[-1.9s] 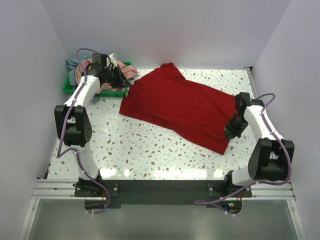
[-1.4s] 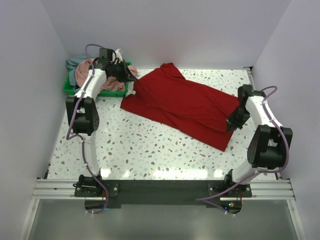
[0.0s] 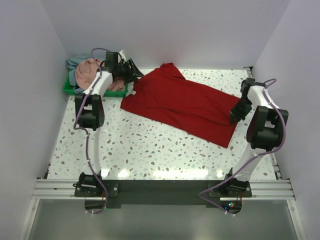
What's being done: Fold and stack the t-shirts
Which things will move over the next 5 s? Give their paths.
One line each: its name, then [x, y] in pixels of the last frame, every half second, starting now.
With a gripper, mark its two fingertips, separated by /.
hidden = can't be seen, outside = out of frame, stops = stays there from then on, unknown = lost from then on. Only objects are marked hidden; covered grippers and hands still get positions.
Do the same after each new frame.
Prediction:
red t-shirt: [183, 104] [183, 104] [183, 104] [183, 104] [183, 104] [184, 105] [183, 106] [182, 110] [180, 117] [177, 125] [176, 129]
robot's left gripper: [139, 79]/[144, 76] [132, 89]/[143, 85] [124, 109]/[135, 106] [120, 110]/[130, 107] [122, 106]/[129, 104] [127, 105]/[127, 105] [125, 109]/[125, 109] [121, 116]/[121, 115] [117, 120]/[117, 120] [112, 128]/[114, 127] [112, 130]/[120, 128]
robot's right gripper: [231, 124]/[232, 125] [227, 125]/[237, 132] [224, 139]/[235, 146] [224, 142]/[233, 149] [224, 143]/[230, 148] [225, 145]/[225, 145] [231, 147]/[231, 147] [234, 148]/[234, 148] [235, 151]/[235, 151] [235, 157]/[235, 157] [227, 151]/[238, 159]

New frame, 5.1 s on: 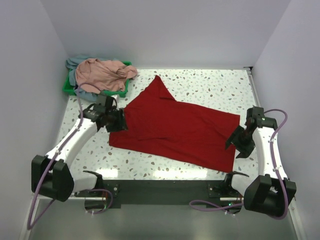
robot's left gripper: [120, 130]/[127, 129] [133, 135]/[139, 134] [136, 138]/[142, 138] [140, 138]/[142, 138] [140, 136]/[144, 136] [145, 131]/[145, 131] [152, 123]/[152, 123] [157, 120]/[157, 120] [160, 120]/[160, 120] [160, 114]/[169, 115] [138, 122]/[148, 121]
robot's right gripper: [226, 149]/[236, 157] [222, 148]/[231, 156] [222, 149]/[230, 156] [221, 150]/[230, 158] [221, 150]/[230, 158] [221, 150]/[230, 158] [221, 150]/[230, 158] [221, 149]/[229, 156] [220, 149]/[229, 156] [221, 148]/[230, 155] [216, 139]/[225, 145]

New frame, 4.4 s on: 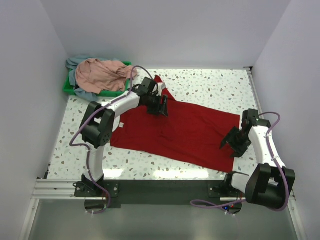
red t-shirt: [176, 129] [176, 129] [176, 130] [174, 132] [171, 134] [171, 134] [171, 134] stops
robot's left gripper: [159, 115]/[168, 116] [142, 117]/[151, 116] [136, 127]/[146, 126] [134, 128]/[144, 126] [128, 133]/[139, 131] [130, 118]/[142, 117] [133, 123]/[145, 120] [135, 120]/[146, 117] stops
robot's right gripper: [221, 148]/[229, 156] [219, 139]/[228, 146] [210, 144]/[219, 150] [210, 154]/[218, 160] [211, 156]/[220, 162] [228, 130]/[235, 135] [233, 125]/[236, 128] [233, 124]/[235, 126] [234, 125]/[238, 126] [235, 125]/[235, 125] [237, 126]/[238, 127]

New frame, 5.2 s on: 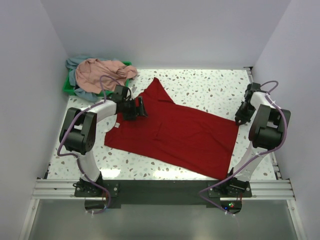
robot's left gripper: [135, 119]/[147, 116] [135, 119]/[147, 116] [135, 119]/[147, 116] [135, 119]/[147, 116] [135, 117]/[147, 114] [136, 109]/[148, 106] [143, 91]/[155, 88] [150, 80]/[159, 76] [151, 76]/[159, 72] [157, 78]/[162, 76] [158, 78]/[158, 78]
robot's right gripper: [237, 125]/[239, 125] [238, 125]/[238, 125] [242, 123]/[242, 123] [242, 121]/[242, 121] [240, 118]/[244, 120] [235, 118]/[241, 122] stops

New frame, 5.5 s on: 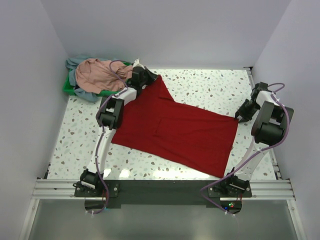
red t-shirt: [173, 130] [173, 130] [173, 130] [173, 131] [173, 130] [173, 130] [173, 130] [173, 130] [173, 130] [174, 121] [173, 120]
robot's left gripper: [157, 76]/[157, 76] [156, 77]/[159, 75] [152, 85]/[156, 83] [146, 91]/[151, 89] [144, 75]/[148, 74] [144, 80]/[150, 80] [148, 79]/[151, 79] [151, 80]/[151, 80] [153, 79]/[153, 79] [151, 61]/[151, 61] [146, 66]/[146, 66]
robot's right gripper: [235, 119]/[238, 122] [236, 119]/[238, 121] [237, 120]/[237, 120] [234, 122]/[234, 123] [234, 122]/[234, 122] [234, 123]/[234, 123] [234, 122]/[234, 122] [234, 122]/[234, 122] [237, 116]/[237, 116] [240, 109]/[240, 109] [239, 108]/[239, 108]

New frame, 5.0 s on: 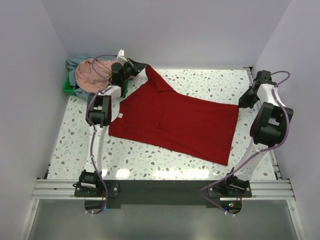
red t-shirt: [174, 119] [173, 121] [173, 126] [172, 129] stops
robot's left gripper: [146, 65]/[146, 65] [141, 70]/[141, 70] [136, 86]/[136, 86] [128, 94]/[128, 94] [125, 99]/[125, 99] [125, 106]/[125, 106] [126, 106]/[126, 106] [126, 103]/[126, 103] [129, 97]/[129, 97] stops
robot's right gripper: [239, 107]/[239, 107] [237, 114]/[237, 114] [237, 121]/[237, 121] [234, 130]/[234, 130] [234, 136]/[234, 137] [231, 134]/[237, 138] [222, 142]/[227, 144] [216, 135]/[220, 137] [166, 120]/[170, 120] [144, 121]/[148, 120] [143, 119]/[147, 118]

